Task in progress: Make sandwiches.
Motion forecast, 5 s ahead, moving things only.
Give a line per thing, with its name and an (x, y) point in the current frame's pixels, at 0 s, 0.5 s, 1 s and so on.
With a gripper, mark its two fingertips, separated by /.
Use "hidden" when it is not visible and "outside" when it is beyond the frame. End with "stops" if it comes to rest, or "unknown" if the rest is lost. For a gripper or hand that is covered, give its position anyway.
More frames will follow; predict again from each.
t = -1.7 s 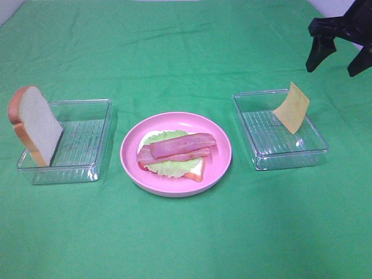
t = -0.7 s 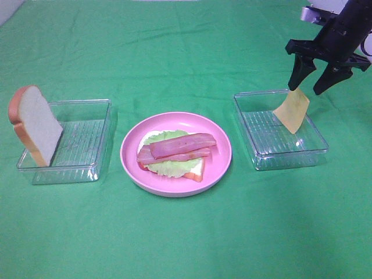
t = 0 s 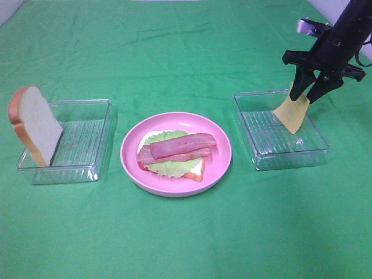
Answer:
yellow cheese slice: (292, 108) (292, 108) (294, 86) (274, 63) (189, 84) (147, 125) (162, 137) (174, 140) (179, 141) stops
right gripper: (293, 101)/(310, 103) (300, 101)/(306, 103) (304, 79)/(306, 80) (283, 55)/(285, 57) (196, 76)/(199, 79) (150, 118)/(152, 122) (175, 134)/(177, 135) (178, 138)/(202, 138) (190, 129)/(228, 125) (202, 120)/(243, 111) outside

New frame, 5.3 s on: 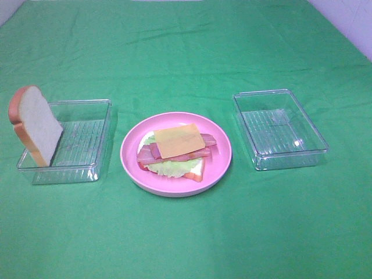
white bread slice: (35, 125) (35, 125) (35, 125) (35, 125) (35, 125) (35, 125) (35, 125) (69, 109) (107, 91) (146, 73) (160, 91)
left gripper: outside outside outside outside (18, 74)/(0, 74) (28, 95)/(0, 95) (46, 111)/(1, 110) (75, 98)/(39, 100) (106, 81)/(83, 86) (137, 64)/(127, 72) (151, 81)/(141, 89)

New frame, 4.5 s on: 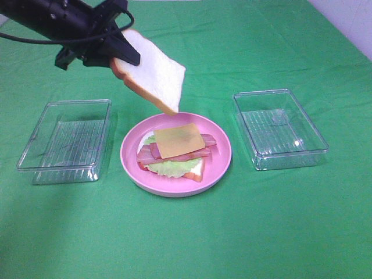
white bread slice: (149, 72) (161, 92) (173, 112) (183, 132) (178, 136) (173, 140) stops
left gripper: (139, 63)/(130, 71) (151, 83)/(141, 91) (164, 103)/(153, 111) (174, 121)/(162, 128) (157, 108)/(129, 114) (141, 96)/(99, 101) outside outside outside outside outside

